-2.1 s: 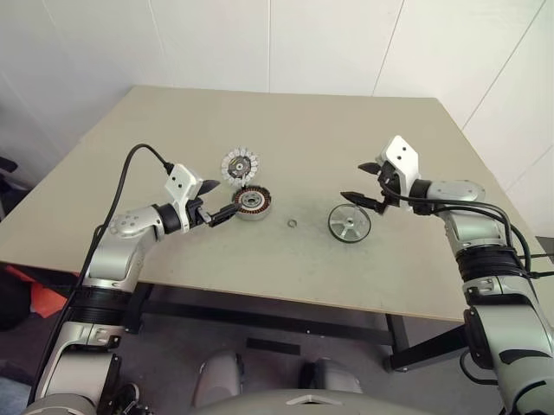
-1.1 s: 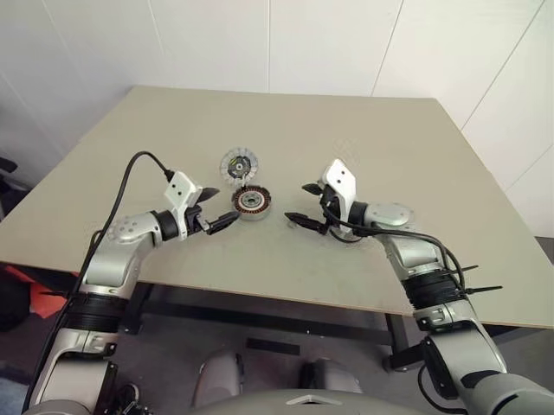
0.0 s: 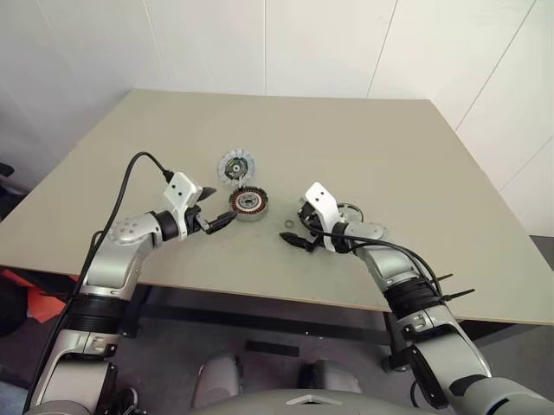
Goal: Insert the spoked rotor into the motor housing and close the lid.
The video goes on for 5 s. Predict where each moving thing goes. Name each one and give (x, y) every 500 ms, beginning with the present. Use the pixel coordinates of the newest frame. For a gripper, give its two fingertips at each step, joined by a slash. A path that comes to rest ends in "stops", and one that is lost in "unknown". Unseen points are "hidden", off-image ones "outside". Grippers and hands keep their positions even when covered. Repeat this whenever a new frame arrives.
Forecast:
small metal ring: (289, 224) (291, 222) (295, 209) (299, 176) hidden hidden hidden hidden (377, 207) stops
right gripper: (298, 213)/(279, 234) (294, 216)/(286, 224) (296, 205)/(290, 211) (309, 172)/(304, 177) (350, 168)/(346, 173) (385, 170)/(381, 176) (390, 196)/(384, 201) (383, 198)/(375, 206) (382, 175)/(369, 191) (360, 149)/(349, 166) (277, 184)/(284, 208)

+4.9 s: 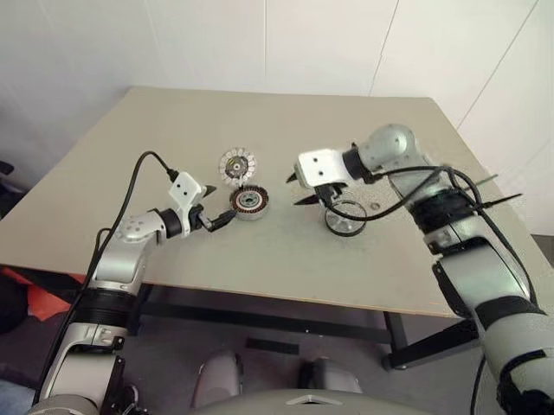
left gripper: (217, 188)/(237, 211) (213, 193)/(235, 215) (212, 195)/(235, 217) (210, 195)/(233, 217) (209, 200)/(232, 220) (209, 201)/(233, 222) (209, 202)/(234, 223) (212, 202)/(235, 223) (210, 210)/(235, 229) (210, 212)/(236, 231) (218, 215)/(243, 235)
right gripper: (286, 182)/(293, 204) (244, 192)/(252, 221) (245, 189)/(250, 214) (248, 185)/(255, 219) (242, 194)/(243, 231) (242, 194)/(243, 230) (242, 193)/(243, 228) (241, 192)/(244, 227) (241, 194)/(244, 230) (240, 192)/(242, 226) (236, 190)/(235, 214)

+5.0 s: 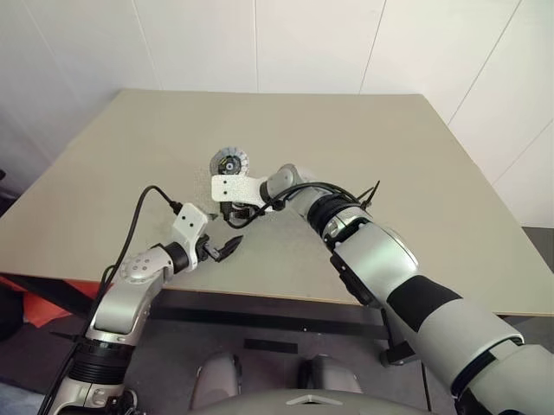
motor housing with copper coils: (242, 202) (244, 202) (246, 201) (250, 195) (256, 191) (274, 185) (289, 197) (295, 204) (294, 206) stops
round gray motor lid: (229, 166) (232, 165) (235, 164) (240, 158) (249, 157) (275, 156) (284, 163) (288, 168) (287, 170) stops
left gripper: (218, 215)/(243, 235) (218, 215)/(244, 235) (220, 215)/(245, 236) (223, 219)/(248, 239) (223, 219)/(248, 238) (222, 219)/(248, 238) (225, 216)/(249, 236) (224, 207)/(248, 228) (222, 194)/(247, 214) (221, 181)/(245, 200) (229, 186)/(251, 205)
right gripper: (236, 190)/(235, 214) (238, 190)/(235, 214) (242, 190)/(240, 213) (247, 186)/(245, 203) (253, 183)/(249, 198) (271, 176)/(265, 191) (293, 187)/(286, 205) (328, 181)/(318, 200) (372, 167)/(361, 179) (415, 153)/(403, 157) (401, 190)/(390, 195)

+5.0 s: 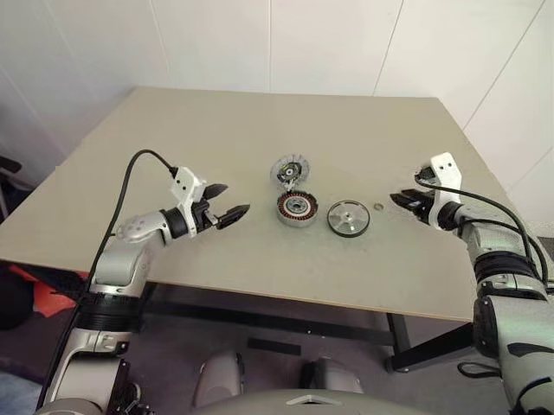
small metal ring: (378, 207) (378, 207) (378, 207) (368, 197) (342, 179) (306, 200) (296, 204) stops
right gripper: (401, 190)/(390, 195) (390, 195)/(375, 203) (384, 203)/(371, 210) (369, 193)/(363, 198) (343, 177)/(337, 182) (308, 196)/(302, 202) (299, 201)/(293, 206) (300, 201)/(293, 207) (304, 199)/(293, 209) (303, 195)/(295, 204) (304, 201)/(299, 204)

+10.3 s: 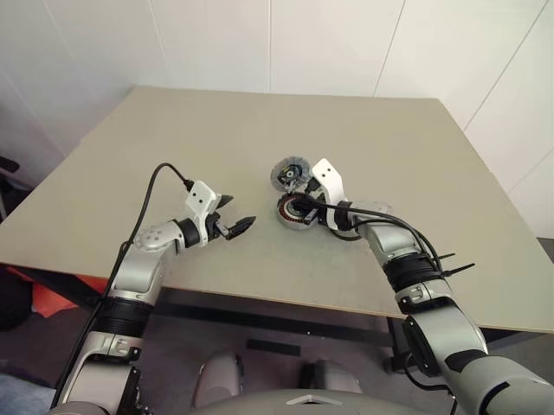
round gray motor lid: (290, 174) (293, 174) (294, 175) (301, 175) stops
spoked metal rotor: (349, 220) (351, 222) (352, 222) (359, 224) (357, 224) (353, 223) (351, 219) (357, 205) (364, 191) (343, 193) (327, 199)
right gripper: (295, 201)/(291, 204) (343, 177)/(339, 180) (390, 183)/(387, 185) (388, 211)/(386, 214) (387, 216)/(385, 218) (388, 215)/(386, 217) (388, 211)/(386, 213) (385, 200)/(384, 203) (382, 190)/(381, 194) (360, 192)/(359, 195) (344, 197)/(343, 201)

